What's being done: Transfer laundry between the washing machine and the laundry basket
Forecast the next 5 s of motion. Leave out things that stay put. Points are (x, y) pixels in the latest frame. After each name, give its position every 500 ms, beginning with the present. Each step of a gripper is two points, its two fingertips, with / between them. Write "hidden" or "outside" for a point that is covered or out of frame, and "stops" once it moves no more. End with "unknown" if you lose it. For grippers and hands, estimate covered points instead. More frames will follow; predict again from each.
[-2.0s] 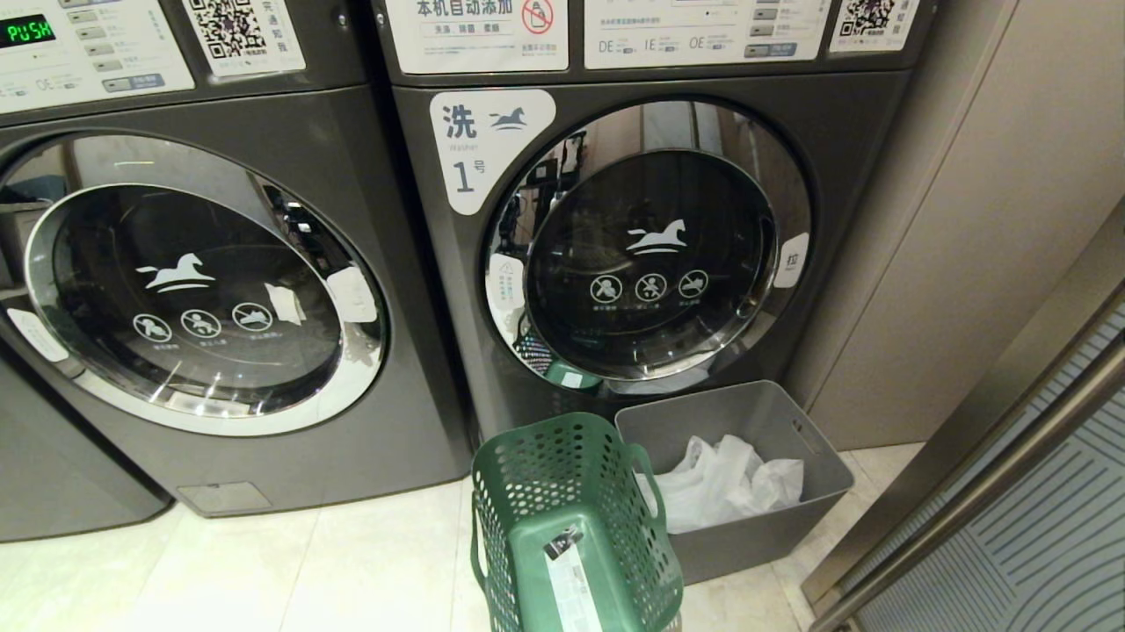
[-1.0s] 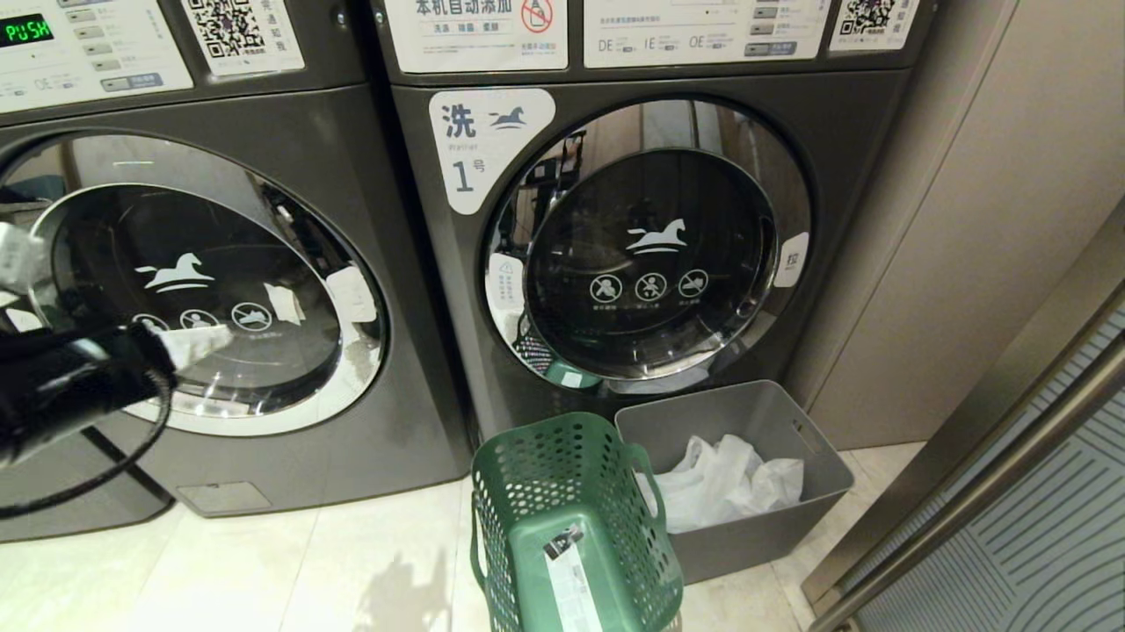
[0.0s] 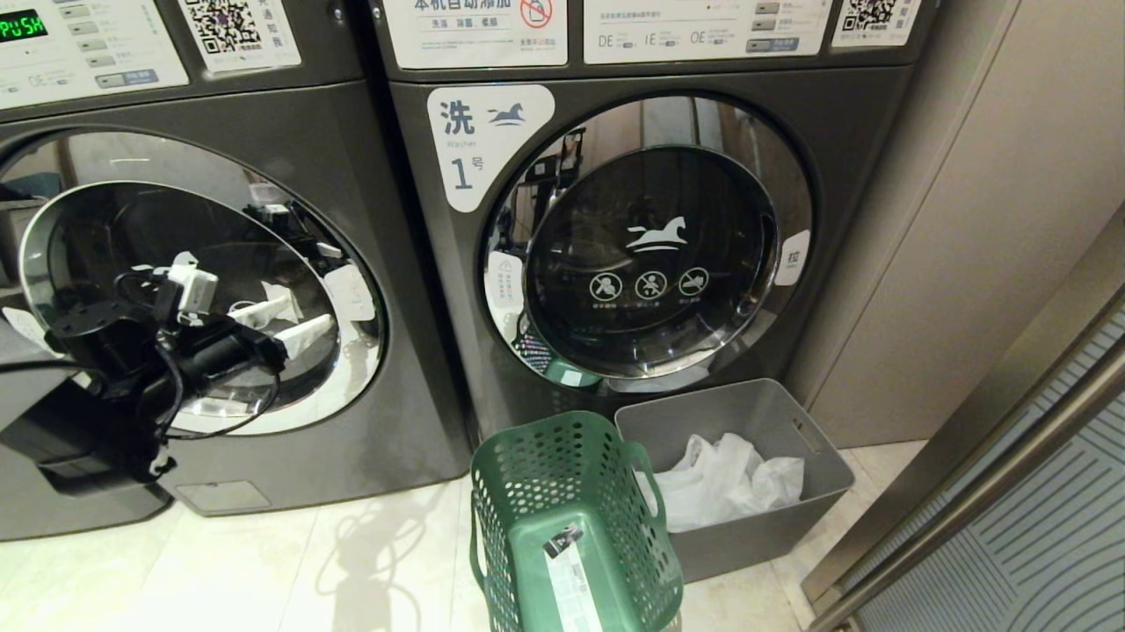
left gripper: (331, 320)/(290, 302) (336, 314)/(294, 298) (352, 309)/(310, 294) (370, 304)/(328, 292) (374, 307)/(332, 295) (376, 304)/(334, 293) (378, 311)/(337, 298) stops

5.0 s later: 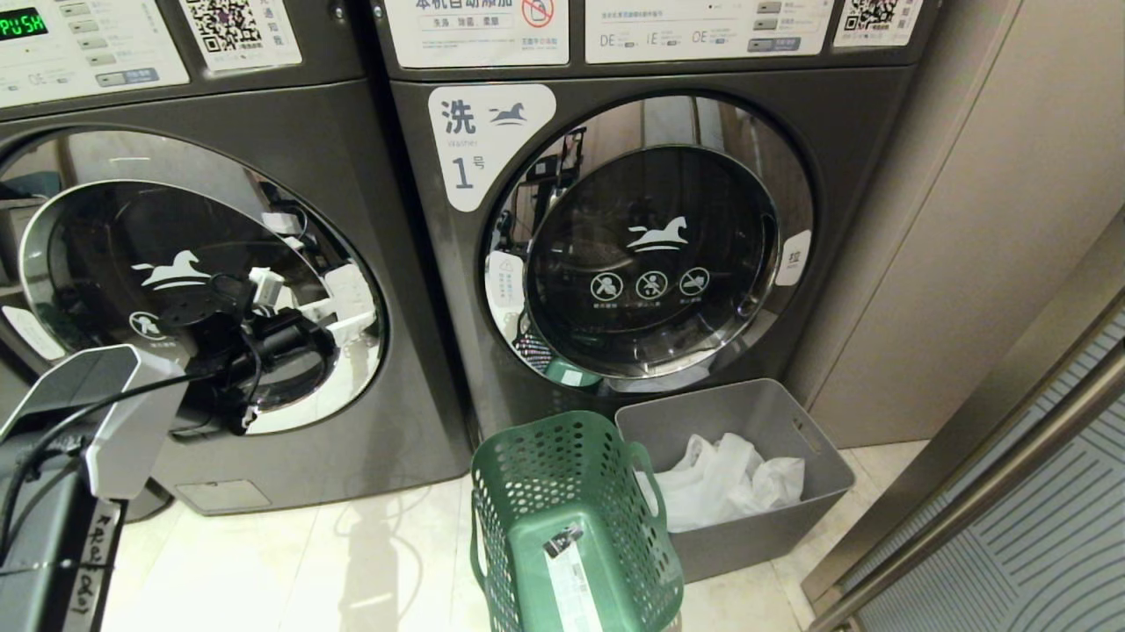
round glass washing machine door: (186, 281) (186, 281) (184, 281) (181, 283) (178, 284) (174, 291) (166, 296) (146, 324) (123, 356) (98, 390) (34, 449)
left gripper: (374, 316)/(339, 302) (374, 317)/(339, 302) (372, 320)/(339, 302) (368, 324)/(335, 305) (364, 328)/(331, 307) (361, 335)/(324, 315) (340, 338)/(308, 314) outside outside outside outside

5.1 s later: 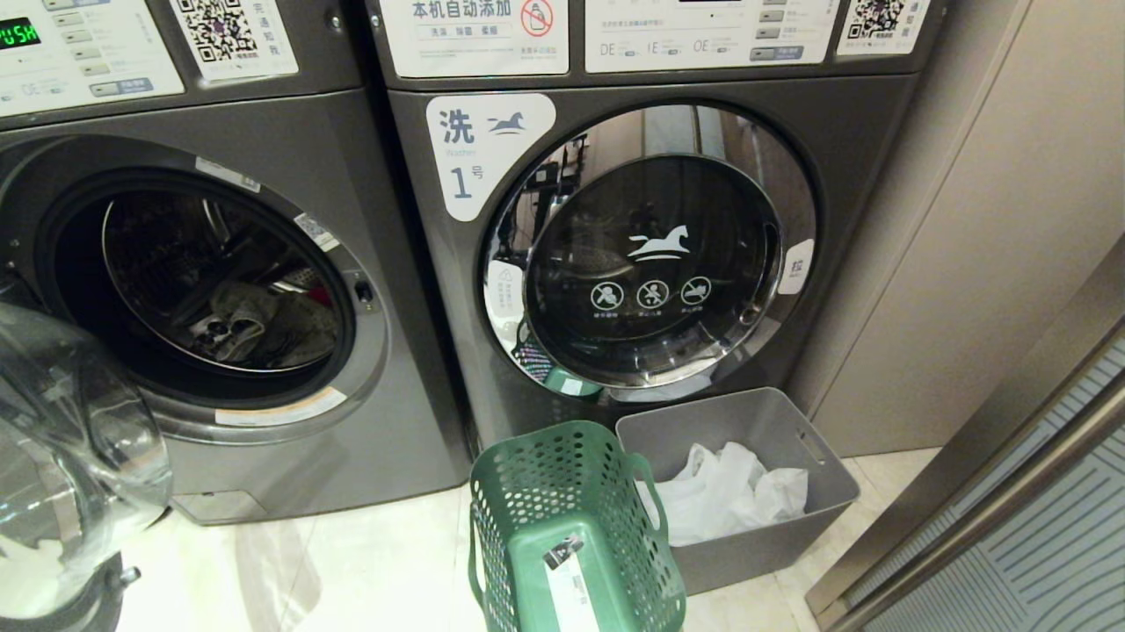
round glass washing machine door: (18, 465) (0, 475) (0, 480) (0, 467) (0, 456) stops
grey denim garment: (260, 323) (260, 323) (260, 323) (260, 323) (260, 323) (260, 323) (260, 323) (260, 323) (260, 323) (260, 323) (288, 325)

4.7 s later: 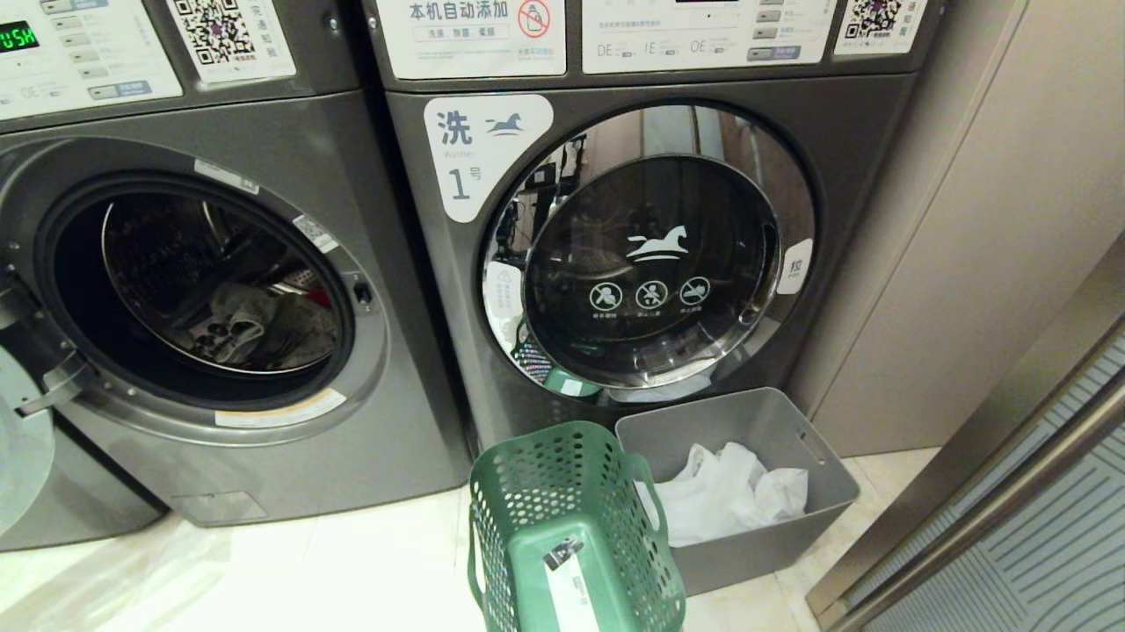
round glass washing machine door: (0, 448) (0, 446) (3, 444) (20, 440) (54, 431) (97, 410) (142, 385) (188, 361) (237, 336) (237, 319) (220, 304)
grey denim garment: (260, 323) (302, 325) (351, 327) (403, 327) (447, 328) (491, 324) (534, 318) (577, 315) (620, 316) (634, 304) (638, 287)

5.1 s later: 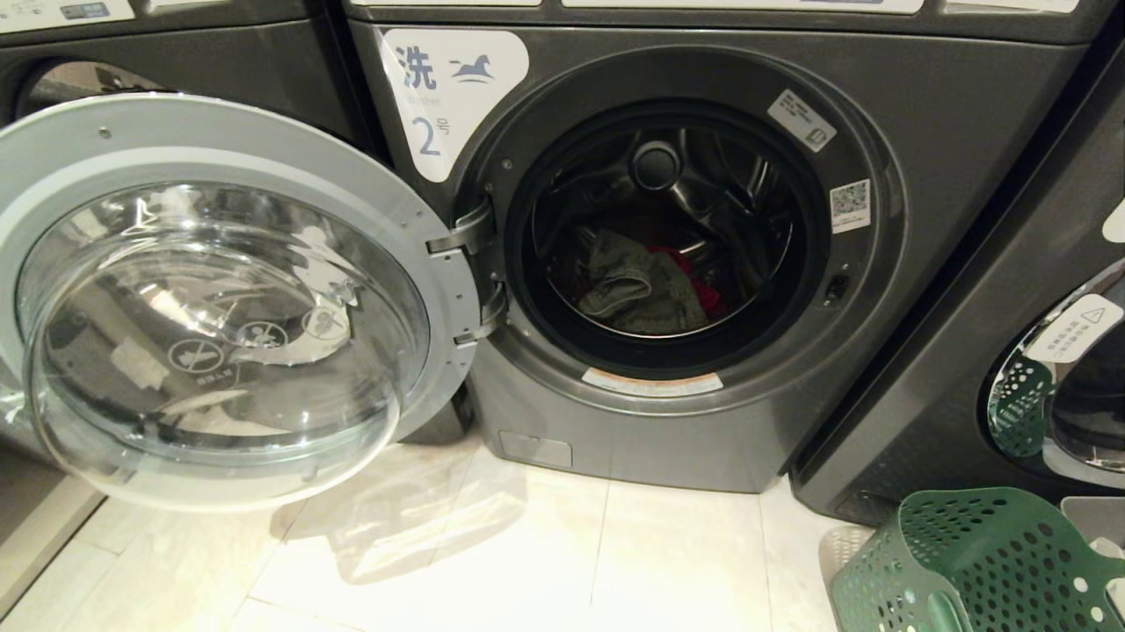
round glass washing machine door: (218, 302) (183, 284) (149, 266) (112, 248) (78, 237) stops
grey denim garment: (638, 284) (645, 248) (651, 212) (661, 171) (668, 135) stops
right gripper: outside outside outside outside outside outside outside (756, 309)/(761, 300) (697, 225)/(701, 217) (652, 175)/(656, 167) (626, 154)/(636, 133)

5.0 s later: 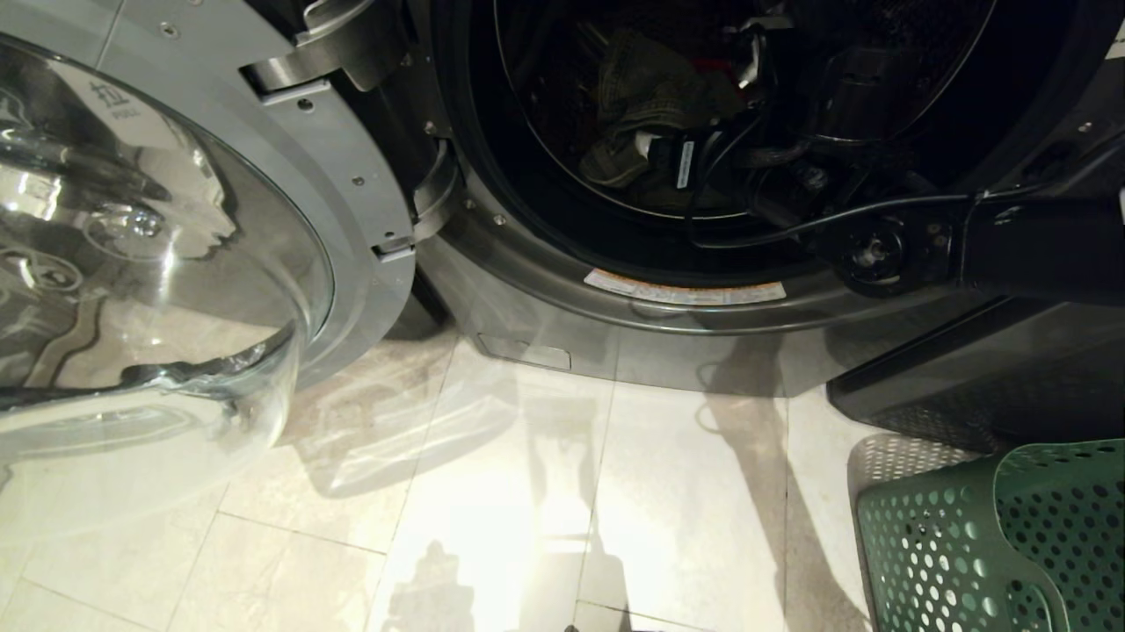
grey denim garment: (668, 130) (668, 130) (668, 130) (668, 130) (671, 129) (683, 139) (743, 168) (849, 227) (929, 291) (975, 308) (991, 286)
right gripper: (626, 154)/(636, 133) (623, 169)/(633, 144) (624, 172)/(636, 147) (633, 166)/(638, 155) (643, 156)/(646, 147) (675, 168)/(679, 159) (804, 172)/(809, 162) outside outside outside outside

